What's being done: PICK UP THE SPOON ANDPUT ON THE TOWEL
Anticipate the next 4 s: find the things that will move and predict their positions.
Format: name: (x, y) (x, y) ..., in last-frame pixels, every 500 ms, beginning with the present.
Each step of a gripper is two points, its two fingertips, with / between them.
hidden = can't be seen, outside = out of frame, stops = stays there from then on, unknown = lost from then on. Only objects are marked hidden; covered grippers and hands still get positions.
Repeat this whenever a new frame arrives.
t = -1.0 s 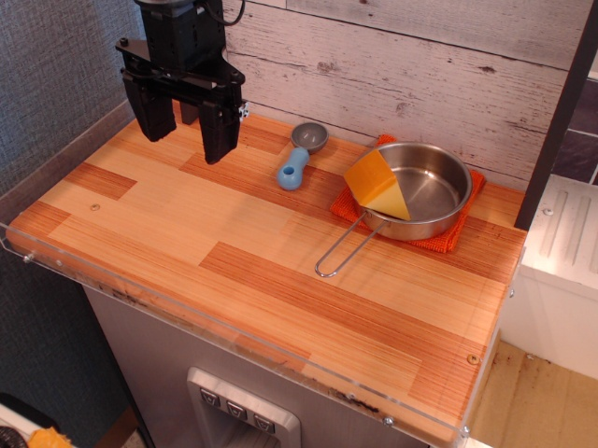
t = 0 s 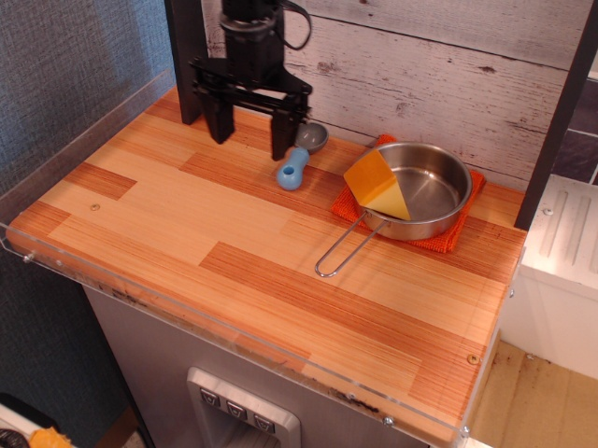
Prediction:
grey spoon with blue handle: (302, 155) (299, 154) (293, 152) (294, 140) (301, 125) (340, 234) (363, 302) (364, 320) (364, 323)
black robot gripper: (221, 142)/(278, 159) (235, 166)/(292, 181) (246, 178)/(288, 189) (248, 170)/(281, 180) (242, 162)/(281, 175) (273, 264)/(312, 288) (296, 326)/(334, 355) (249, 274)/(319, 303) (167, 167)/(235, 195)

